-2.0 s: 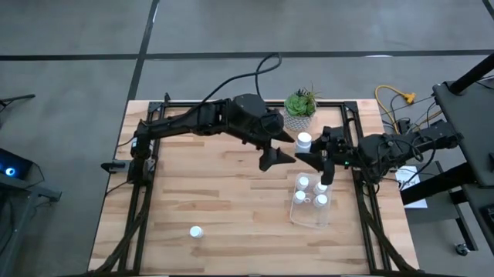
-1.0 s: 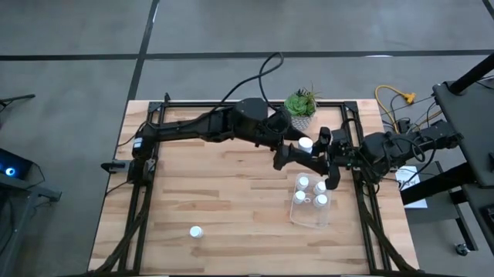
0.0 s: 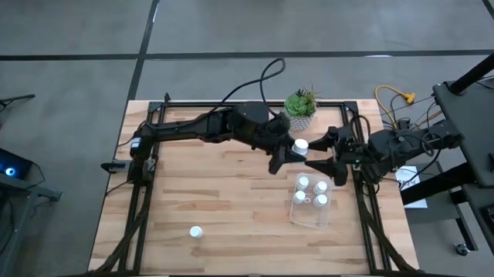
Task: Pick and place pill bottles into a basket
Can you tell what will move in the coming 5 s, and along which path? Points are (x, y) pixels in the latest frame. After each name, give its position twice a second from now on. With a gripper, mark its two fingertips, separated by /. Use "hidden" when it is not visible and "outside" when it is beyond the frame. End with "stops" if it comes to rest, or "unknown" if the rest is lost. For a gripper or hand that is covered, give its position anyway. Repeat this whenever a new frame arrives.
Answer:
white pill bottle: (299, 150) (283, 179) (270, 186) (268, 190) (266, 194) (264, 196) (263, 199) stops
left gripper: (306, 159)/(306, 148) (285, 190)/(289, 179) (272, 196)/(277, 185) (271, 200)/(275, 189) (269, 204)/(273, 193) (266, 207)/(271, 195) (263, 209)/(268, 198) (260, 212)/(266, 201) stops
right gripper: (304, 162)/(306, 145) (311, 175)/(306, 148) (294, 193)/(284, 164) (286, 195)/(277, 172) (277, 198)/(271, 179) (273, 199)/(267, 183) (274, 203)/(265, 185) (274, 206)/(265, 189) (276, 212)/(264, 190) (273, 209)/(264, 189) (271, 205)/(266, 190)

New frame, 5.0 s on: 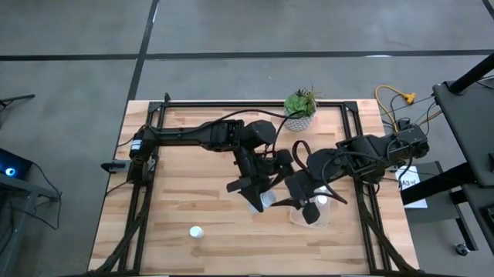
white pill bottle: (262, 202) (262, 202) (264, 201) (276, 198) (296, 196) (310, 208) (316, 210) (318, 213) stops
left gripper: (262, 212)/(266, 201) (262, 213)/(266, 201) (263, 209)/(268, 198) (267, 191)/(275, 181) (274, 160)/(276, 146) (269, 125)/(265, 107) (229, 128)/(228, 111) (213, 135)/(212, 120) (205, 144)/(205, 131) (201, 150)/(201, 138) (194, 152)/(196, 140)
right gripper: (271, 205)/(266, 190) (270, 205)/(266, 191) (272, 204)/(267, 190) (281, 202)/(276, 189) (299, 200)/(295, 189) (313, 212)/(310, 202) (317, 215)/(315, 204) (319, 217)/(317, 207) stops

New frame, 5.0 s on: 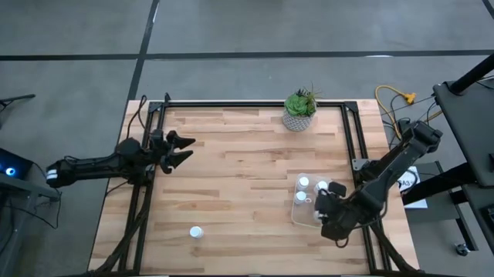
left gripper: (194, 152)/(196, 140) (192, 152)/(195, 140) (192, 152)/(195, 141) (195, 156)/(198, 145) (198, 164)/(202, 157) (195, 181)/(203, 173) (191, 201)/(202, 190) (187, 218)/(201, 206) (185, 227)/(201, 216) (190, 231)/(206, 221) (191, 239)/(207, 229)
right gripper: (320, 221)/(317, 205) (321, 180)/(322, 172) (347, 154)/(344, 150) (346, 155)/(343, 151) (343, 158)/(340, 154) stops

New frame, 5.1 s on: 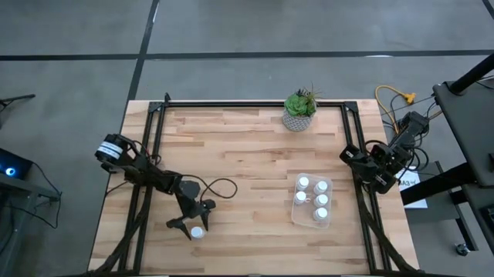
white pill bottle: (198, 232) (199, 232) (198, 232) (203, 233) (221, 219) (250, 206) (270, 200) (270, 208) (267, 211) stops
left gripper: (191, 240)/(208, 231) (195, 239)/(206, 233) (195, 239)/(203, 232) (202, 240)/(207, 231) (222, 224)/(224, 216) (251, 211)/(253, 202) (271, 205)/(273, 197) (271, 214)/(273, 204) (269, 216)/(271, 207) stops
right gripper: (342, 159)/(339, 156) (342, 159)/(339, 156) (348, 150)/(346, 146) (349, 139)/(349, 134) (333, 159)/(332, 152) (321, 177)/(321, 160) (307, 198)/(304, 175) (294, 208)/(287, 185) (284, 217)/(276, 192) (281, 219)/(273, 194) (280, 217)/(272, 193)

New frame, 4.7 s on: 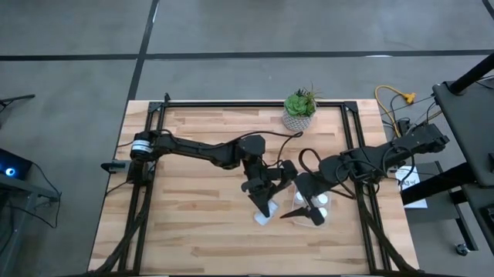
white pill bottle: (266, 212) (268, 212) (282, 192) (287, 177) (292, 161) (296, 149) (296, 150) (296, 152) (296, 152) (301, 147) (309, 140)
left gripper: (268, 218)/(269, 209) (270, 218)/(272, 209) (284, 197)/(286, 188) (289, 181)/(291, 172) (295, 166)/(297, 156) (299, 154)/(301, 144) (299, 156)/(301, 146) (299, 158)/(302, 148) (299, 158)/(302, 148) (299, 156)/(302, 146) (298, 151)/(302, 144)
right gripper: (279, 218)/(272, 193) (280, 216)/(272, 192) (290, 204)/(286, 179) (293, 191)/(294, 169) (296, 178)/(301, 159) (298, 167)/(307, 151) (296, 165)/(304, 149) (293, 163)/(301, 148) (291, 162)/(298, 150) (295, 158)/(301, 147) (302, 151)/(307, 140)

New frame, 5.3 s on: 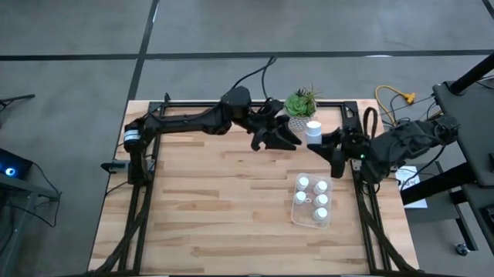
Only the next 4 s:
white pill bottle: (313, 135) (315, 131) (315, 127) (314, 125) (311, 127) (308, 130) (307, 133) stops
left gripper: (297, 148)/(302, 143) (303, 140)/(306, 133) (305, 132)/(308, 123) (305, 128)/(308, 119) (305, 132)/(307, 122) (304, 136)/(306, 125) (304, 139)/(306, 128) stops
right gripper: (306, 146)/(311, 136) (307, 141)/(312, 132) (307, 136)/(312, 128) (305, 135)/(311, 127) (301, 137)/(308, 129) (298, 141)/(306, 132) (298, 145)/(306, 135) (299, 147)/(307, 136) (299, 149)/(308, 137)

